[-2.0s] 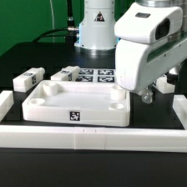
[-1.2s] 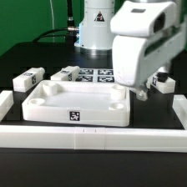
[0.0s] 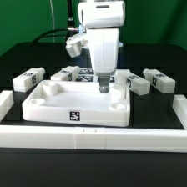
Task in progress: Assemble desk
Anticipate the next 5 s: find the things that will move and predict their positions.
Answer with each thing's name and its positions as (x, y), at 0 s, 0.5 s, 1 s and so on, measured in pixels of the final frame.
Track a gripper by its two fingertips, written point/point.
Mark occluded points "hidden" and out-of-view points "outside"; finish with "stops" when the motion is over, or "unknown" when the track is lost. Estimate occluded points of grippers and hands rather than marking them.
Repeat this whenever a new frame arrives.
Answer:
white square tabletop: (77, 103) (77, 103) (77, 103) (78, 103) (78, 104) (78, 104) (101, 110) (124, 113) (125, 114) stops
gripper: (104, 91)/(102, 81) (100, 90)/(100, 80) (100, 96)/(101, 86) (100, 98)/(101, 89) (101, 94)/(101, 93) (101, 94)/(101, 93) (118, 99)/(118, 97) (140, 103)/(140, 101) (141, 104)/(141, 103) (141, 108)/(140, 99) (143, 87)/(144, 77)

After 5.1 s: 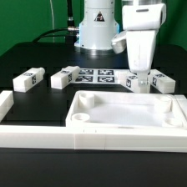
gripper: (145, 81)/(148, 72) (156, 78)/(162, 70) (148, 76)/(165, 68) (146, 75)/(170, 69) (164, 74)/(185, 68) (164, 73)/(185, 68) (155, 70)/(176, 64) (148, 68)/(170, 64) (151, 74)/(173, 69) (154, 74)/(176, 71) (160, 80)/(183, 75)

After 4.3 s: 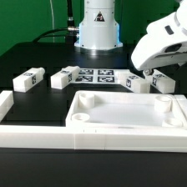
white table leg: (160, 81) (160, 81) (160, 81) (160, 81) (159, 81) (159, 80) (160, 76) (163, 59) (164, 49) (166, 49) (169, 51)
gripper: (151, 74)/(172, 69) (160, 80)/(183, 75) (159, 80)/(182, 76) (159, 87)/(181, 82) (156, 86)/(177, 81) (161, 84)/(171, 82) (165, 80)/(174, 78) (163, 56)/(174, 54) (166, 54)/(177, 51) (164, 43)/(176, 41) (168, 38)/(182, 35)

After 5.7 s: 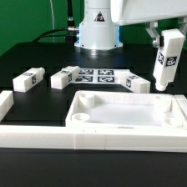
white table leg: (168, 59) (172, 64) (172, 67) (173, 70) (174, 73) (179, 78) (178, 81) (178, 84) (178, 86) (178, 91) (180, 94)
gripper: (162, 46)/(176, 44) (165, 49)/(181, 46) (169, 51)/(185, 48) (166, 54)/(182, 52) (165, 55)/(181, 52) (172, 58)/outside (172, 62)/outside (172, 64)/outside (172, 67)/outside (171, 73)/outside (173, 75)/outside

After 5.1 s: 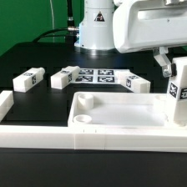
gripper: (174, 75)/outside (170, 75)/outside (166, 68)/outside (169, 61)/outside (173, 63)/outside (171, 64)/outside (165, 67)/outside (169, 68)/outside (174, 72)/outside (178, 71)/outside (176, 71)/outside

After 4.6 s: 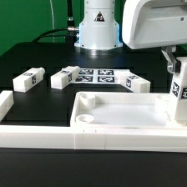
gripper: (178, 71)/outside (175, 71)/outside (174, 70)/outside (184, 69)/outside (183, 67)/outside (176, 68)/outside (169, 68)/outside (172, 72)/outside (179, 71)/outside (178, 71)/outside (173, 71)/outside

